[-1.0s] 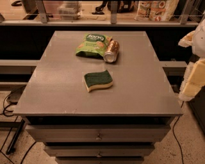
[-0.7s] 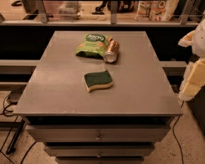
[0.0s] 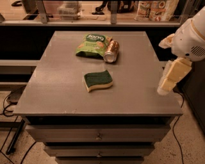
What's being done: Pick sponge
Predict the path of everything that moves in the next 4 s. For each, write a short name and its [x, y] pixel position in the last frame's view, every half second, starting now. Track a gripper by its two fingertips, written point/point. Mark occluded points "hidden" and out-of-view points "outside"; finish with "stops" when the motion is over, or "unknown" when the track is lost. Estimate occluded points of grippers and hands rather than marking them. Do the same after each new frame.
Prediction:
green and yellow sponge: [98, 81] [98, 81] [98, 81] [98, 81] [98, 81] [98, 81] [98, 81] [98, 79] [97, 76]
robot gripper: [161, 92]/[160, 45] [156, 92]/[156, 46] [143, 90]/[145, 48] [128, 90]/[129, 51] [113, 91]/[113, 53] [107, 93]/[107, 57] [101, 94]/[102, 61] [99, 93]/[99, 67] [95, 82]/[97, 65]

